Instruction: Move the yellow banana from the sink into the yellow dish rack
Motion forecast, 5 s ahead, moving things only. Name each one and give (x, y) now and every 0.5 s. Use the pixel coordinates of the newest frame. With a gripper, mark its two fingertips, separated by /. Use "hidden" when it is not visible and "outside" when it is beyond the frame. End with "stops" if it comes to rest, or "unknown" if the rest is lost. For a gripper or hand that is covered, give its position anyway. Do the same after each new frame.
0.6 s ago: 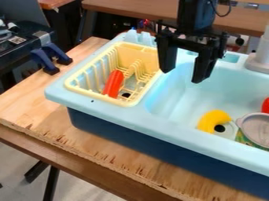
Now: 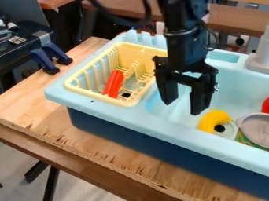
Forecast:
yellow banana: (213, 120) (214, 121) (216, 122) (217, 123) (215, 125) (213, 126) (205, 91) (186, 55) (146, 59) (126, 74) (132, 74)
black robot gripper: (170, 103)/(196, 114) (183, 108)/(212, 117) (197, 113)/(227, 121) (206, 118)/(238, 124) (202, 123)/(229, 129) (198, 127)/(220, 134) (189, 91)/(210, 97) (171, 55)/(191, 59) (132, 59)/(151, 62) (113, 72)/(131, 76) (119, 73)/(137, 76)

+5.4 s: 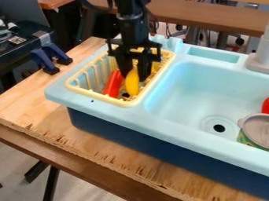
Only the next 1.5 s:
yellow banana: (139, 76) (138, 80) (138, 83) (137, 86)
black robot gripper: (127, 78)/(142, 81) (126, 76)/(146, 80) (125, 75)/(150, 79) (145, 59)/(175, 64)

